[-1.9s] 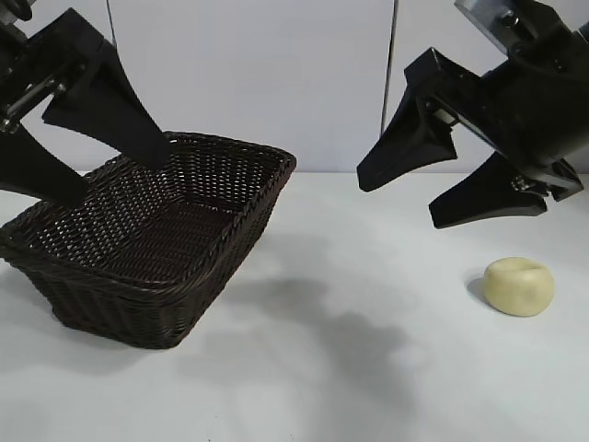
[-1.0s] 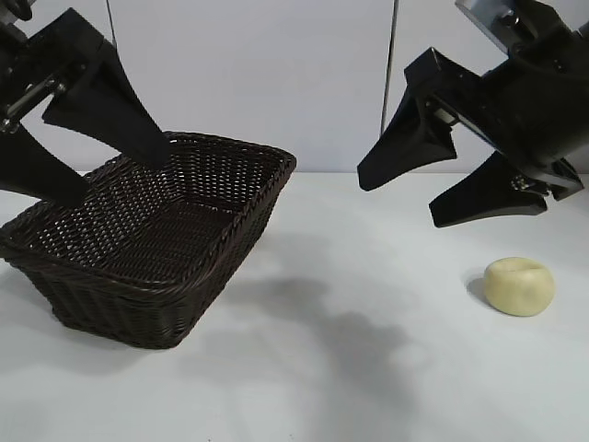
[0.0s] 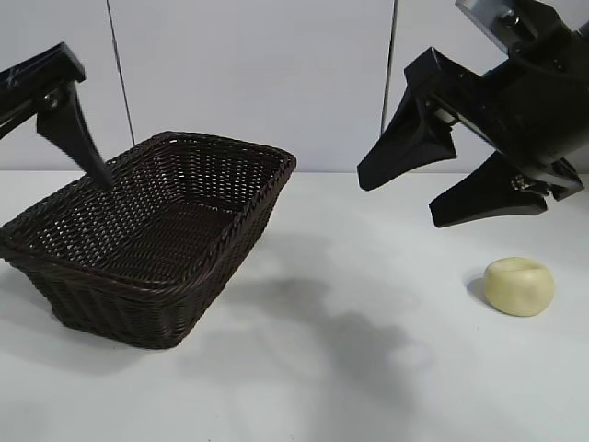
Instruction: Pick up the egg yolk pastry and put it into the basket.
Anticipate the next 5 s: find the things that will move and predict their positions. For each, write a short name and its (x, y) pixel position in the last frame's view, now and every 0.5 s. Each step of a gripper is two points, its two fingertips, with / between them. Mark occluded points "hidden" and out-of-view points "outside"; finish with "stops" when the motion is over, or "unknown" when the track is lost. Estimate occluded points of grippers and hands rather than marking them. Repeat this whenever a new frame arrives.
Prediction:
dark brown wicker basket: (150, 238) (150, 238) (150, 238) (150, 238) (150, 238) (150, 238) (177, 241) (188, 197) (208, 204) (231, 237) (231, 255)
left gripper: (107, 186)/(0, 226) (96, 194)/(1, 247) (108, 230)/(17, 316) (125, 246)/(53, 327) (123, 260)/(58, 334) (101, 273)/(71, 313) (83, 274)/(66, 297) (70, 207)/(54, 223) (80, 201)/(57, 211) (106, 225)/(82, 231) (105, 245)/(83, 247)

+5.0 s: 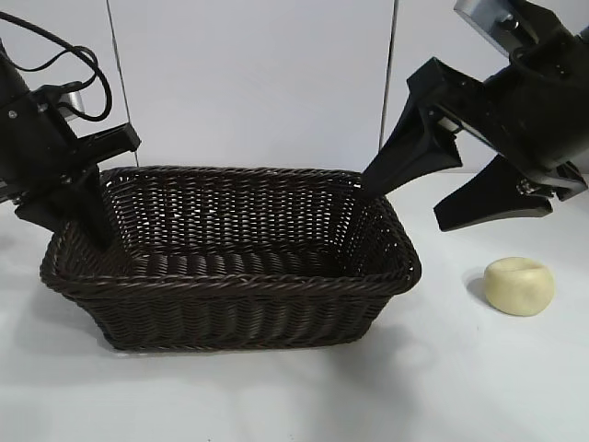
left gripper: (105, 247)/(83, 249) (136, 228)/(62, 243) (115, 184)/(40, 205) (18, 164)/(4, 182) outside outside outside outside outside outside outside
right gripper: (364, 188)/(438, 221) (364, 188)/(438, 221) (364, 188)/(438, 221) (364, 189)/(438, 222) (364, 189)/(438, 222) (364, 189)/(438, 222) (363, 190)/(438, 222) (363, 192)/(437, 224) (362, 190)/(437, 224) (362, 188)/(437, 224) (376, 157)/(452, 190)

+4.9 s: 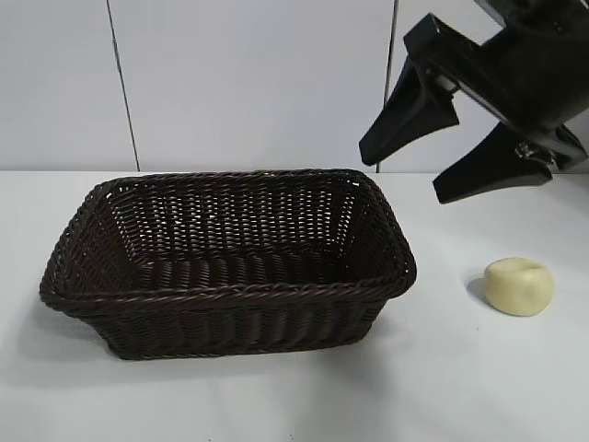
yellow egg yolk pastry: (518, 286) (518, 286) (518, 286) (518, 286) (518, 287) (520, 230) (475, 157) (323, 142) (253, 204) (227, 253) (227, 271)
right gripper: (364, 157)/(437, 194) (417, 157)/(499, 176) (475, 177)/(562, 186) (482, 232)/(565, 240) (491, 277)/(543, 275) (512, 233)/(538, 222) (470, 158)/(496, 146) (320, 143)/(346, 133) (251, 207)/(276, 198) (208, 246)/(259, 240) (182, 218)/(259, 220)

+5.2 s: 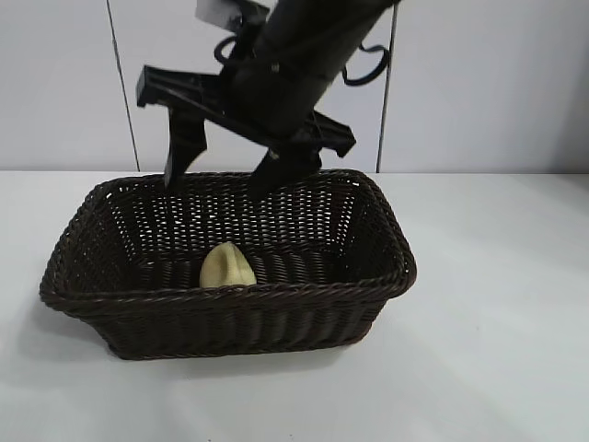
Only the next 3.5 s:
right gripper: (171, 192)/(254, 197) (259, 137)/(343, 147) (450, 122)/(527, 120) outside outside outside outside outside

